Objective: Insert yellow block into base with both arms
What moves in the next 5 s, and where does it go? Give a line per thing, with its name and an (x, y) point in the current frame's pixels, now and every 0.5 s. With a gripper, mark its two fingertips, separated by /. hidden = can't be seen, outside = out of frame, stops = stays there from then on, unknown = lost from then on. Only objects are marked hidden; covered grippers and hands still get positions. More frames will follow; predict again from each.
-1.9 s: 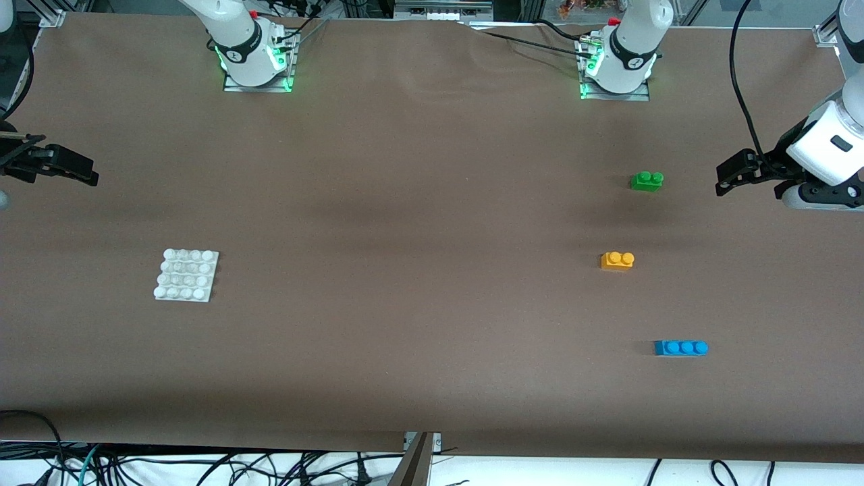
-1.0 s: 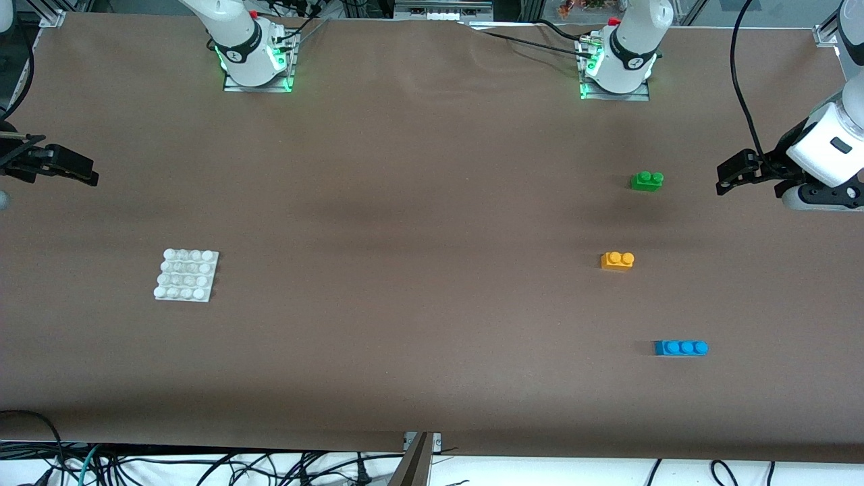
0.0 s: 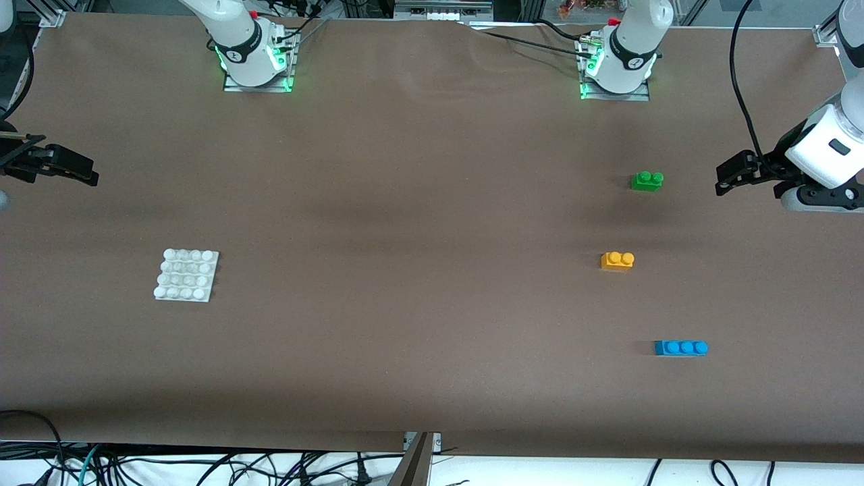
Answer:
robot's right gripper: (37, 177)/(93, 180) (37, 177)/(93, 180) (36, 177)/(93, 180) (36, 177)/(92, 180) (35, 177)/(92, 180) (38, 186)/(93, 191) (77, 222)/(124, 227) (125, 260)/(164, 264) (145, 268)/(182, 271) (151, 274)/(187, 277) (158, 275)/(194, 278)

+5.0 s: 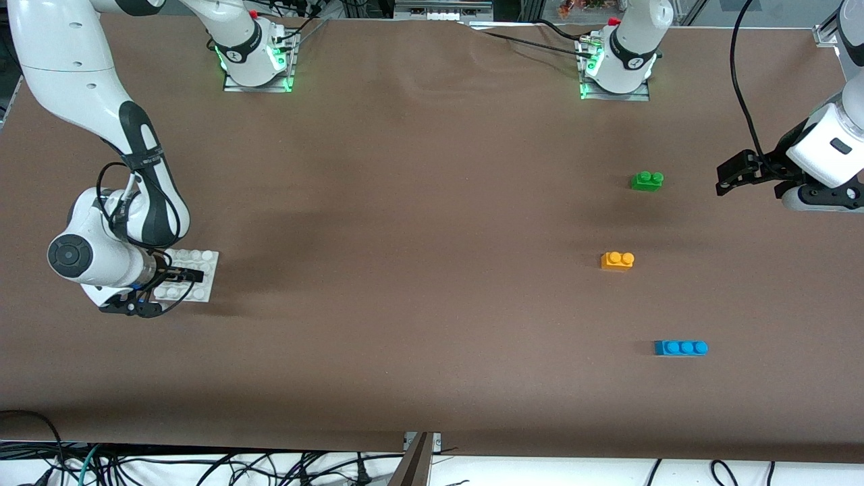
white studded base: (186, 275) (194, 275) (214, 276) (258, 276) (311, 271) (358, 264) (398, 254) (422, 249) (447, 243) stops
robot's right gripper: (158, 275)/(194, 278) (159, 276)/(195, 278) (187, 282)/(224, 280) (230, 285)/(266, 281) (284, 279)/(318, 277) (331, 270)/(365, 270) (369, 261)/(403, 261) (397, 256)/(431, 258) (419, 249)/(453, 249) (418, 251)/(452, 252) (398, 262)/(438, 259)

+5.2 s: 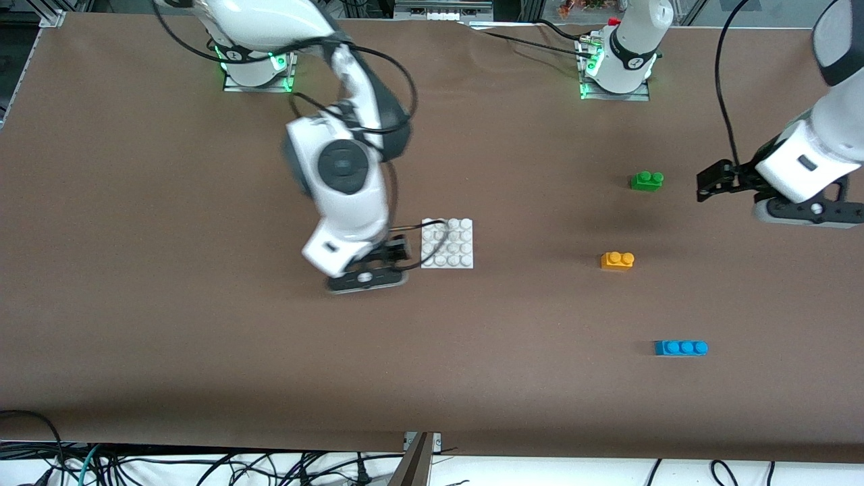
yellow block: (617, 261) (617, 261) (617, 261) (617, 261) (617, 261) (617, 261) (617, 262) hidden (451, 231) stops
robot's left gripper: (700, 196)/(753, 200) (644, 223)/(689, 230) (609, 254)/(646, 259) (609, 253)/(646, 258) (603, 255)/(638, 260) (609, 258)/(632, 262) (602, 255)/(627, 262) (499, 228)/(525, 235) (439, 217)/(462, 222) (437, 225)/(460, 229) (437, 225)/(460, 229)
robot's right gripper: (349, 269)/(393, 264) (197, 267)/(249, 262) (86, 238)/(140, 238) (21, 208)/(76, 213) (3, 183)/(60, 188) stops

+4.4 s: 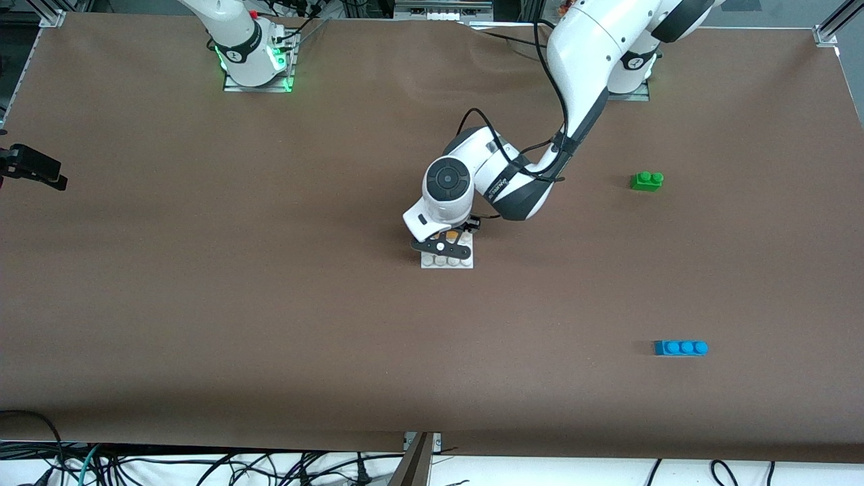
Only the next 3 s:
robot's left gripper: (437, 224)/(460, 228) (437, 225)/(460, 229) (437, 225)/(460, 230) (436, 228)/(459, 232) (429, 228)/(464, 234) (465, 239)/(508, 241) (607, 232)/(657, 224)

